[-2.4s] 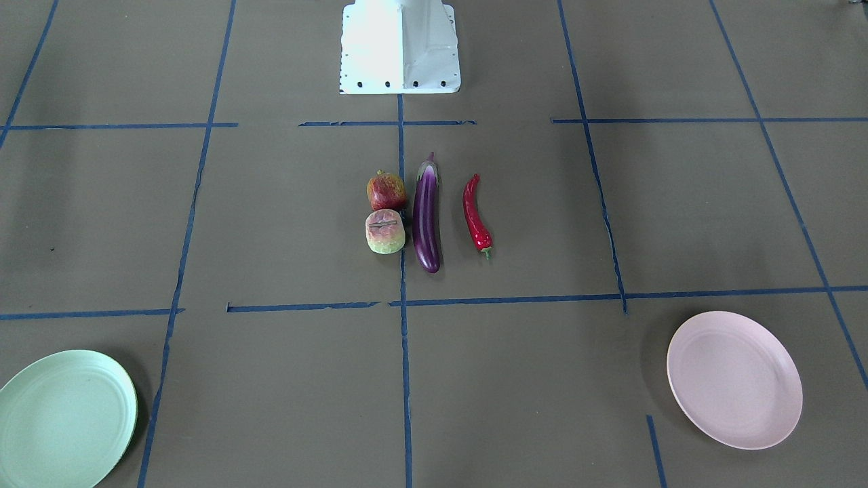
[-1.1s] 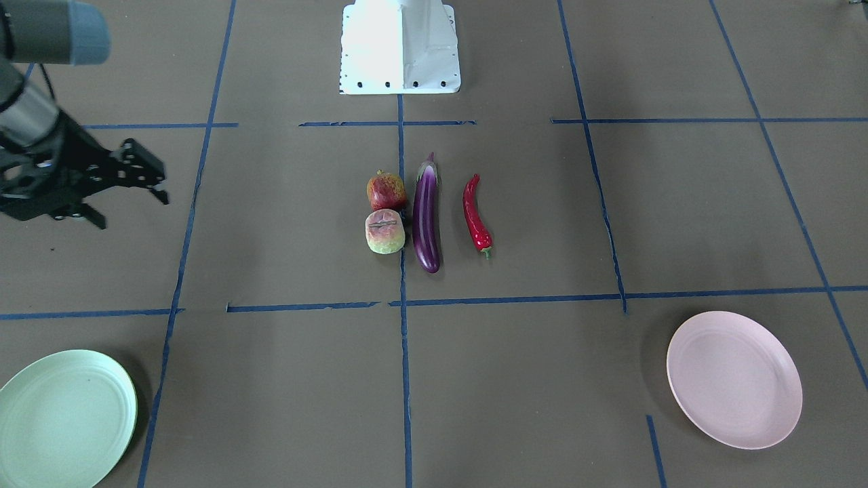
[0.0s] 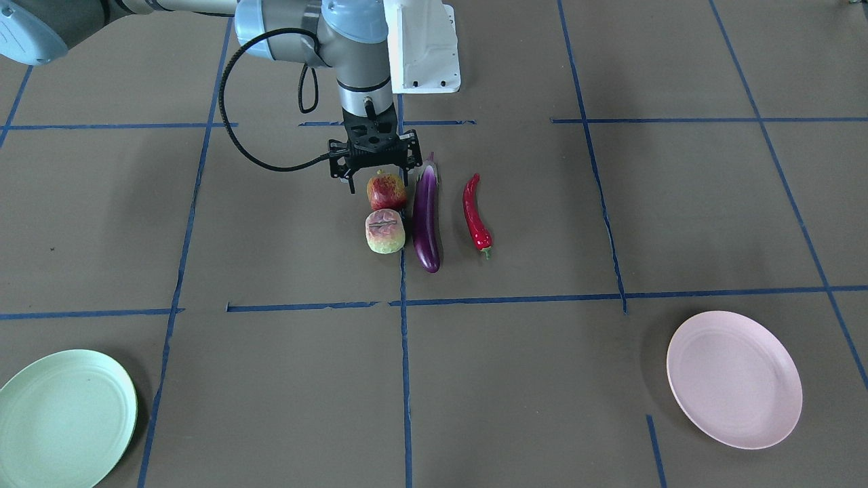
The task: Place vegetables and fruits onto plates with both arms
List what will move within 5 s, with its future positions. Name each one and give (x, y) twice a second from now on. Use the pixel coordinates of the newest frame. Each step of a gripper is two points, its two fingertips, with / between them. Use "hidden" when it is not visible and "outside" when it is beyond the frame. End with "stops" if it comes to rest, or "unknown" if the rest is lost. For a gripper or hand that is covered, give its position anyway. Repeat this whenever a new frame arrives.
red pomegranate: (387, 191) (388, 192) (367, 198) (329, 207) (242, 258) (123, 337) (45, 387) (43, 385) stops
robot's right gripper: (407, 187)/(359, 194) (411, 195)/(366, 200) (409, 193)/(374, 197) (374, 188)/(332, 192) (247, 267)/(196, 278) (104, 366)/(50, 384) (59, 380)/(10, 397) (76, 378)/(11, 397) (170, 337)/(107, 353) (353, 253)/(296, 262) (421, 210)/(371, 214)

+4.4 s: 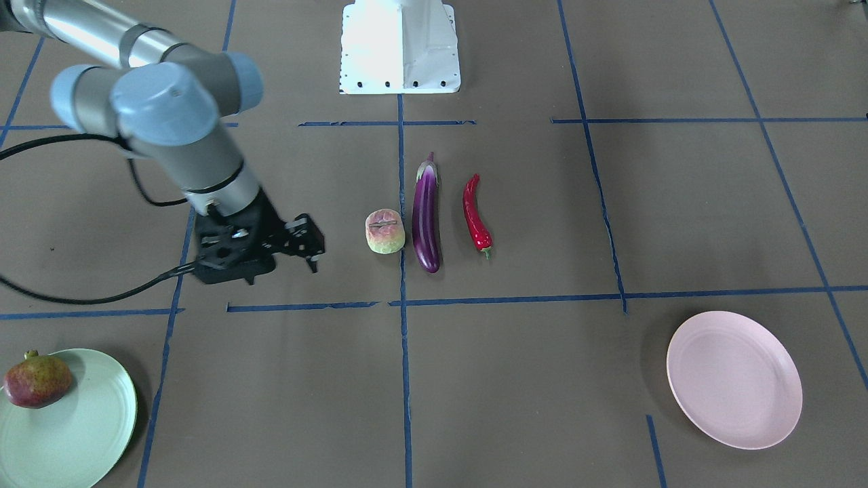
pink-green peach: (385, 232) (385, 232) (385, 232) (371, 246) (351, 265) (301, 299) (131, 389) (89, 415) (82, 424) stops
robot's left gripper: outside outside outside outside outside outside outside outside/(867, 120) outside/(867, 120) outside outside
robot's right gripper: (308, 272)/(251, 283) (418, 212)/(367, 217) (413, 216)/(364, 219) (408, 224)/(361, 226) (401, 232)/(366, 234) (331, 286)/(289, 291) (145, 376)/(94, 390) (93, 414)/(43, 430) (101, 410)/(35, 430) (53, 409)/outside outside

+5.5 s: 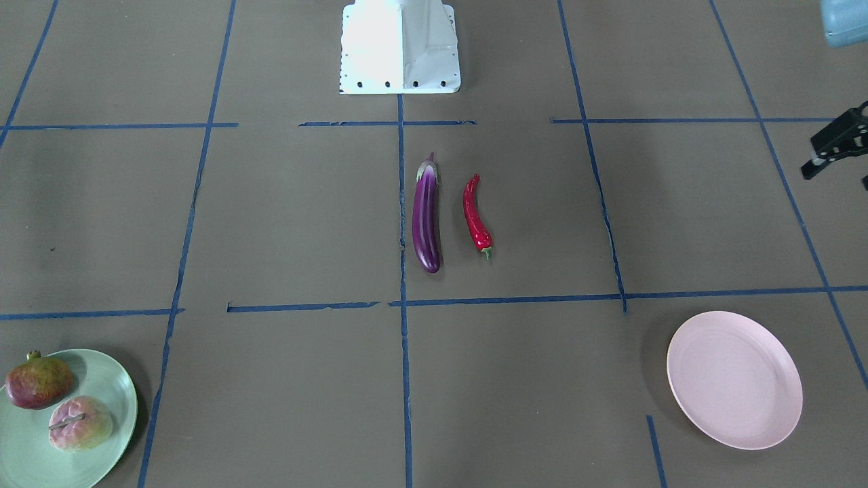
purple eggplant: (426, 216) (426, 216) (426, 216) (426, 216) (426, 216) (466, 239) (550, 289) (634, 339) (671, 355) (706, 370) (736, 382)
robot's left gripper: (862, 185)/(805, 175) (656, 189)/(604, 178) (501, 189)/(453, 185) (457, 201)/(412, 201) (446, 202)/(408, 202) (430, 205)/(415, 205) (492, 246)/(476, 248) (661, 327)/(643, 330) (744, 359)/(726, 360) (760, 354)/(717, 355) (691, 298)/(635, 294)

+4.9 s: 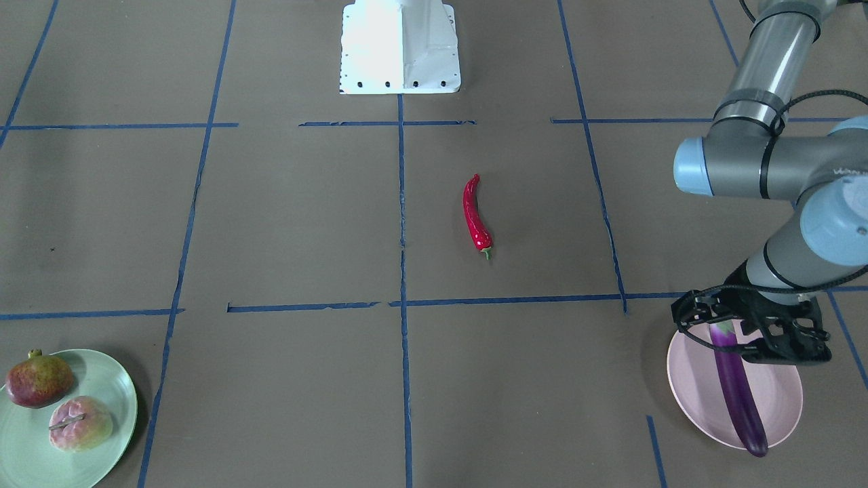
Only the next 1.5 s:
robot's left gripper: (712, 310)/(654, 306) (561, 228)/(513, 229) (498, 205)/(454, 210) (485, 216)/(458, 219)

